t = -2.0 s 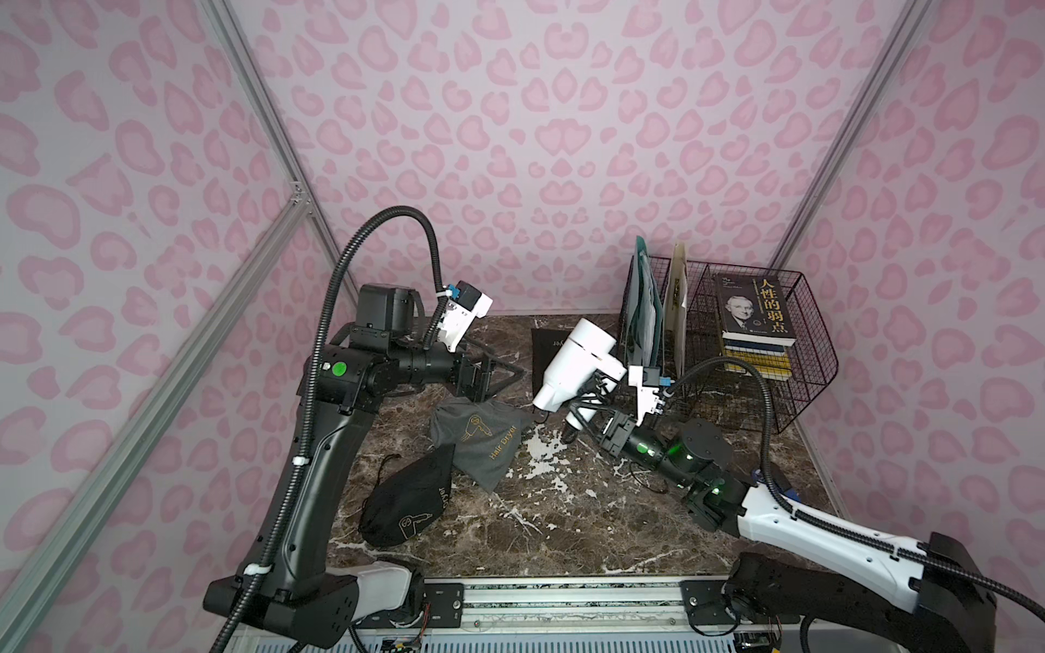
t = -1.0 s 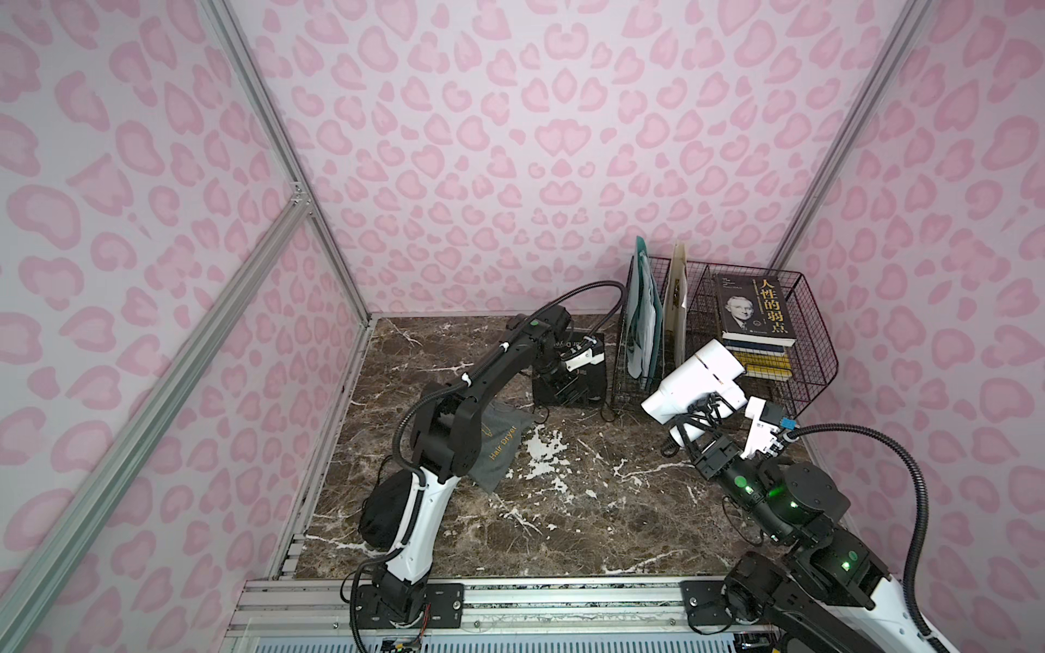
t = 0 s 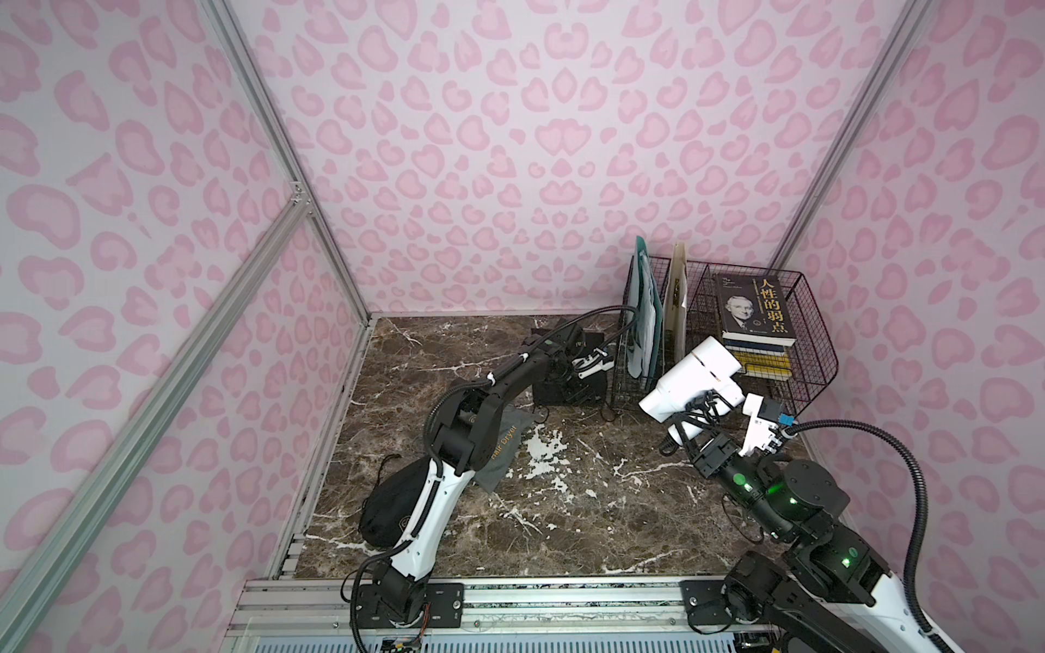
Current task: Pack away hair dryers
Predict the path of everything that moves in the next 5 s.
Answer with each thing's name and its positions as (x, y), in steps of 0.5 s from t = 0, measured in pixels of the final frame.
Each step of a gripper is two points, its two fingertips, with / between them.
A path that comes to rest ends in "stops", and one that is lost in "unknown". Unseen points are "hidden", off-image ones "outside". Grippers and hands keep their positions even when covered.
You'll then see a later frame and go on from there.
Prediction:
white hair dryer: (694, 385) (693, 385) (687, 382) (662, 364) (618, 385) (568, 423) (558, 440) (556, 445) (546, 452) stops
black drawstring bag: (568, 367) (568, 367) (569, 371) (571, 386) (562, 397) (549, 405) (544, 396) (537, 398) (539, 388) (552, 382) (556, 382)
robot's left gripper: (584, 382)/(594, 402) (588, 385)/(595, 399) (586, 395)/(586, 397) (583, 371)/(584, 372) (560, 370)/(562, 371) (538, 386)/(540, 388) (543, 382)/(545, 383) (542, 390)/(544, 392) (549, 394)/(551, 395) (551, 406)/(553, 407) (552, 409)/(554, 411)
robot's right gripper: (674, 415)/(679, 417) (673, 413)/(678, 416) (674, 413)/(680, 415) (663, 397)/(669, 399) (591, 422)/(601, 419) (565, 463)/(576, 458) (559, 481)/(571, 476) (565, 476)/(579, 471) (543, 483)/(557, 477) (548, 483)/(561, 479) (560, 473)/(572, 471)

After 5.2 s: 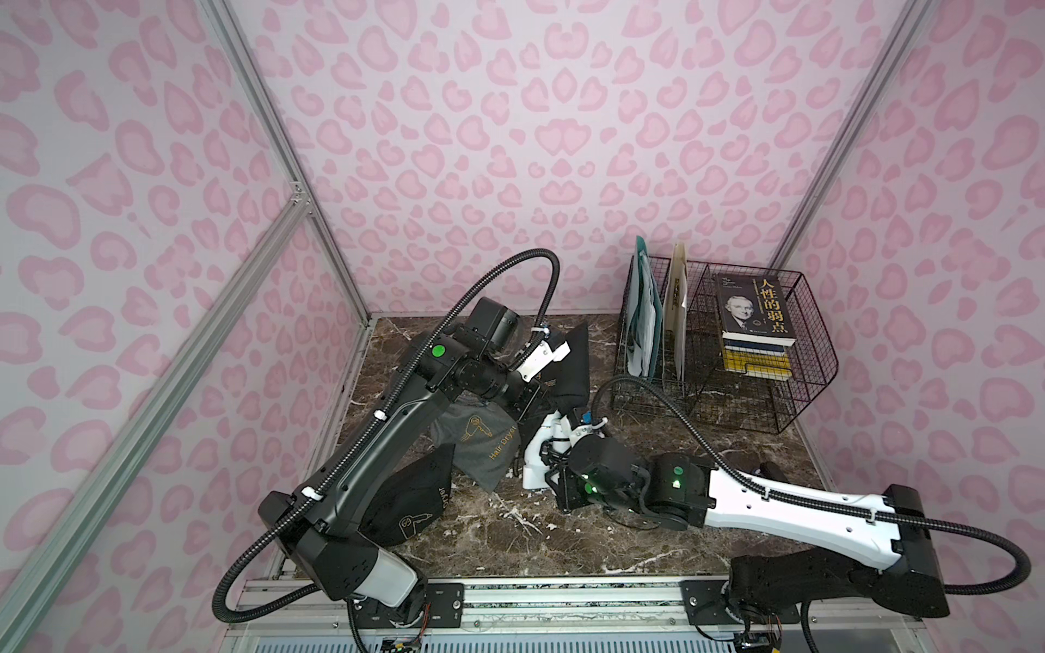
white hair dryer: (550, 452) (541, 457) (542, 456) (542, 452) (532, 458) (545, 456) (549, 458) (564, 450) (580, 442) (592, 433) (588, 430)
black drawstring bag: (555, 382) (559, 383) (561, 382) (555, 379) (538, 392) (560, 387) (566, 388) (568, 385) (579, 384) stops
robot's left gripper: (553, 408)/(555, 409) (552, 411)/(554, 413) (554, 415)/(556, 416) (558, 420)/(559, 421) (556, 409)/(558, 410) (555, 425)/(556, 426) (558, 429)/(560, 430) stops
robot's right gripper: (548, 477)/(560, 474) (538, 486)/(550, 482) (534, 477)/(545, 475) (536, 468)/(546, 467) (525, 481)/(536, 479) (539, 482)/(550, 480) (537, 478)/(548, 477) (557, 466)/(565, 466) (569, 455)/(576, 457) (577, 440)/(585, 444) (585, 433)/(591, 438)

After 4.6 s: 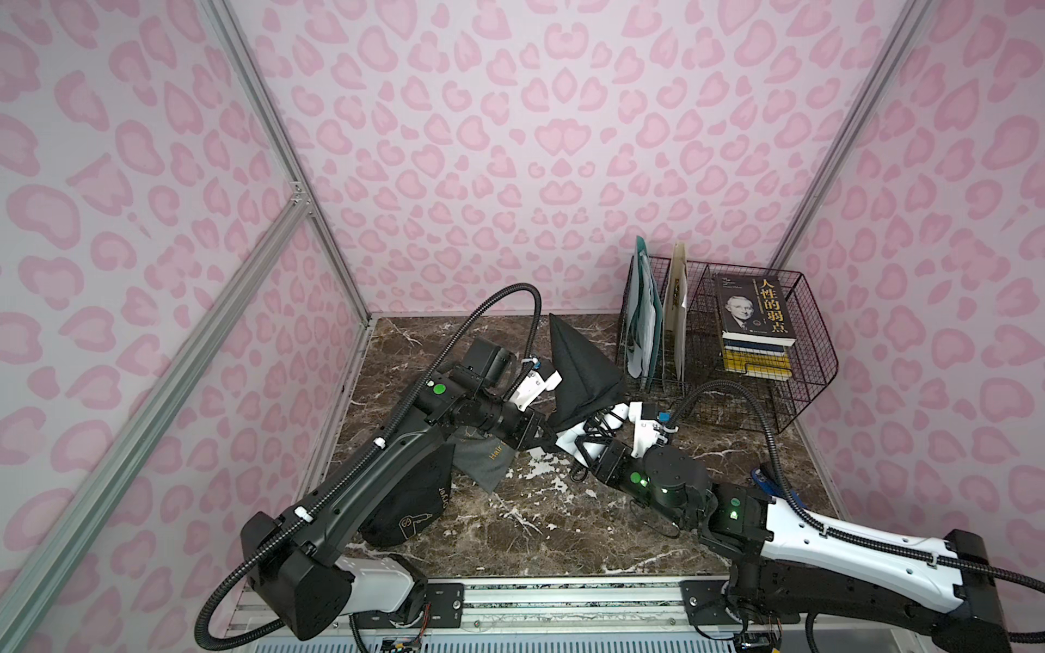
white hair dryer: (594, 431) (586, 429) (579, 427) (574, 426) (565, 430) (563, 436) (573, 445) (585, 448) (567, 444) (580, 447) (565, 447)
black drawstring bag: (583, 379) (577, 387) (570, 395) (564, 404) (555, 418) (551, 438) (559, 456) (576, 460) (558, 444) (576, 451) (557, 446)
robot's left gripper: (553, 438)/(555, 439) (558, 428)/(559, 429) (561, 423)/(562, 424) (559, 432)/(561, 433) (571, 422)/(572, 423) (575, 413)/(576, 413) (572, 419)/(573, 420) (572, 414)/(573, 415) stops
robot's right gripper: (578, 439)/(586, 442) (581, 429)/(588, 433) (561, 441)/(571, 445) (565, 442)/(575, 446) (554, 444)/(565, 447) (553, 443)/(570, 447) (571, 448)/(589, 451) (591, 447)/(605, 450) (596, 436)/(613, 439) (613, 453)/(629, 457) (610, 465)/(626, 470)

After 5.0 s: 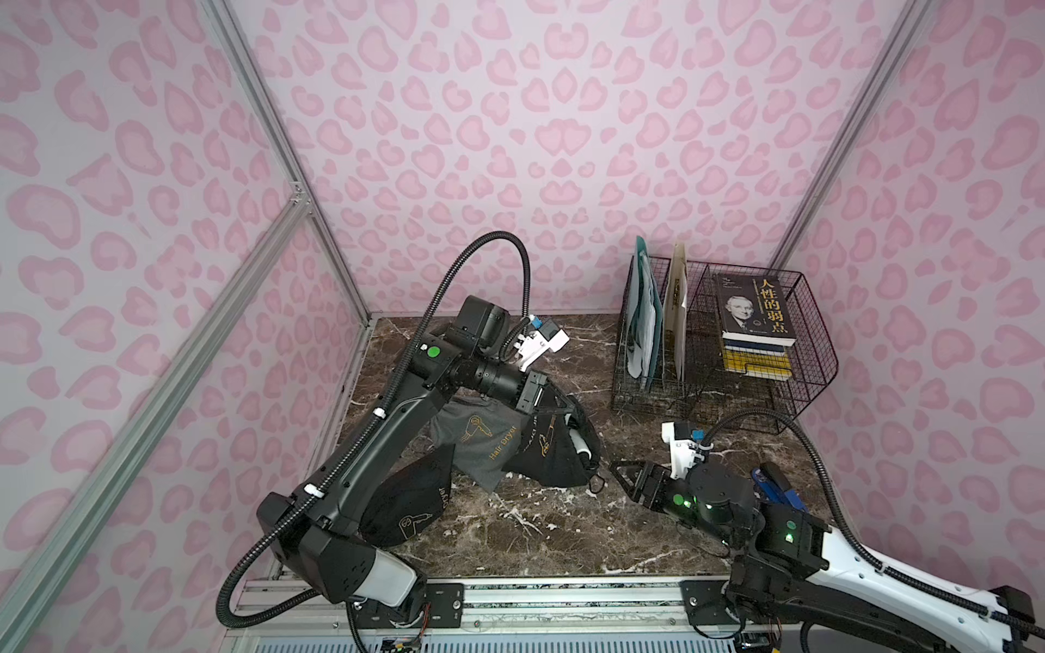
white hair dryer: (565, 447) (572, 449) (572, 449) (578, 446) (563, 441) (542, 447) (536, 446) (530, 445) (528, 448) (534, 458) (540, 468)
black drawstring bag: (557, 446) (565, 447) (565, 449) (581, 454) (567, 446) (549, 452) (542, 451) (536, 450) (535, 451) (543, 458) (551, 464)
robot's left gripper: (572, 408)/(573, 408) (573, 407)/(574, 407) (573, 403)/(573, 403) (543, 405)/(544, 405) (531, 407)/(532, 407) (518, 425)/(520, 425) (520, 414)/(521, 415) (514, 405)/(528, 415) (527, 384)/(538, 405) (522, 421)/(526, 441) (516, 451)/(524, 471)
robot's right gripper: (610, 465)/(626, 470) (601, 463)/(613, 468) (589, 457)/(598, 460) (604, 437)/(604, 437) (588, 428)/(588, 428) (567, 436)/(567, 436) (554, 438)/(555, 438) (550, 435)/(550, 435) stops

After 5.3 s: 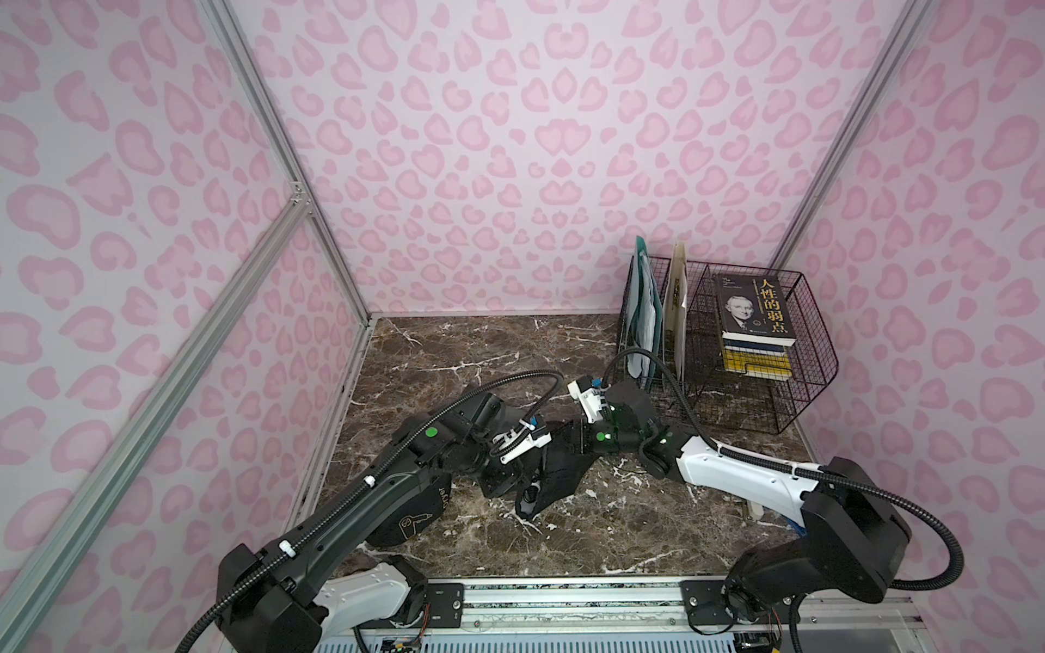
robot's left gripper: (520, 467)/(529, 485) (535, 476)/(539, 497) (543, 494)/(540, 517) (543, 499)/(537, 521) (549, 493)/(543, 514) (551, 485)/(544, 506) (543, 492)/(540, 501) (546, 479)/(546, 481) (539, 444)/(539, 446) (545, 426)/(545, 428) (542, 423)/(543, 425)
robot's right gripper: (548, 437)/(548, 437) (557, 458)/(557, 458) (554, 461)/(554, 461) (554, 459)/(554, 459) (553, 459)/(553, 459) (553, 459)/(553, 459) (553, 459)/(554, 459) (555, 459)/(555, 459) (552, 460)/(557, 461) (557, 462)/(570, 462) (547, 497)/(563, 491)

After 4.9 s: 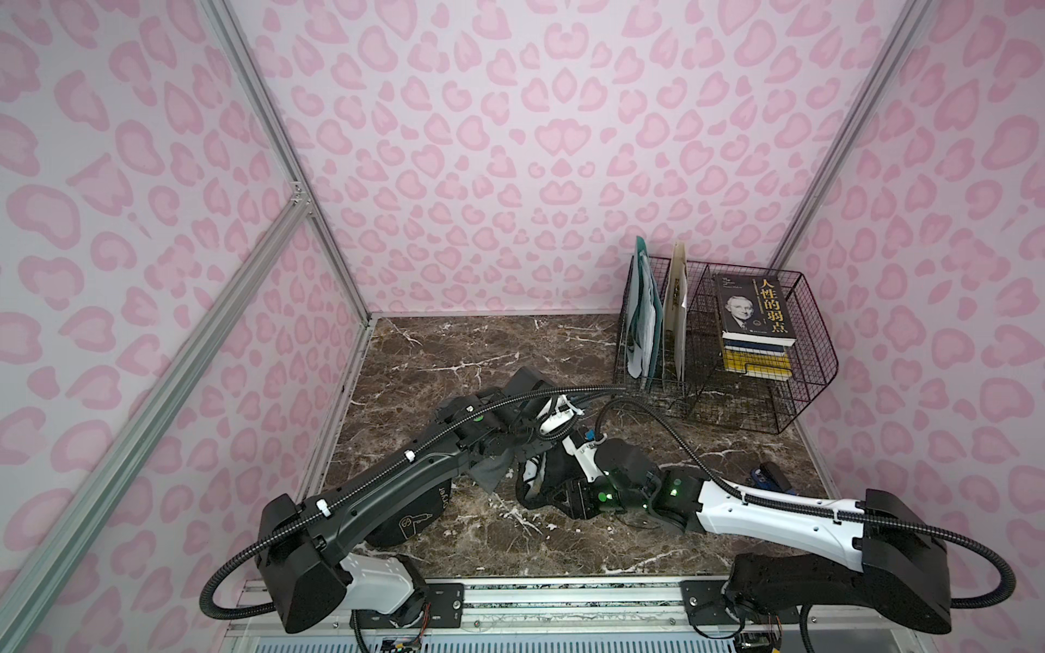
black drawstring bag: (555, 469) (555, 469) (555, 469) (555, 465) (558, 454) (564, 439) (577, 429) (589, 438) (599, 447) stops
robot's left gripper: (542, 423)/(543, 425) (543, 424)/(544, 426) (544, 424)/(545, 426) (543, 423)/(544, 426) (545, 393)/(546, 395) (548, 369)/(549, 371) (533, 363)/(534, 365) (511, 402)/(512, 405) (501, 417)/(502, 420) (495, 416)/(496, 418) (508, 387)/(509, 389)
robot's right gripper: (548, 498)/(563, 493) (547, 489)/(564, 483) (543, 497)/(557, 490) (557, 496)/(557, 496) (585, 468)/(585, 468) (643, 427)/(643, 427) (704, 399)/(705, 399) (748, 403)/(749, 404) (752, 408)/(753, 408) (752, 409)/(752, 409) (732, 392)/(733, 392)

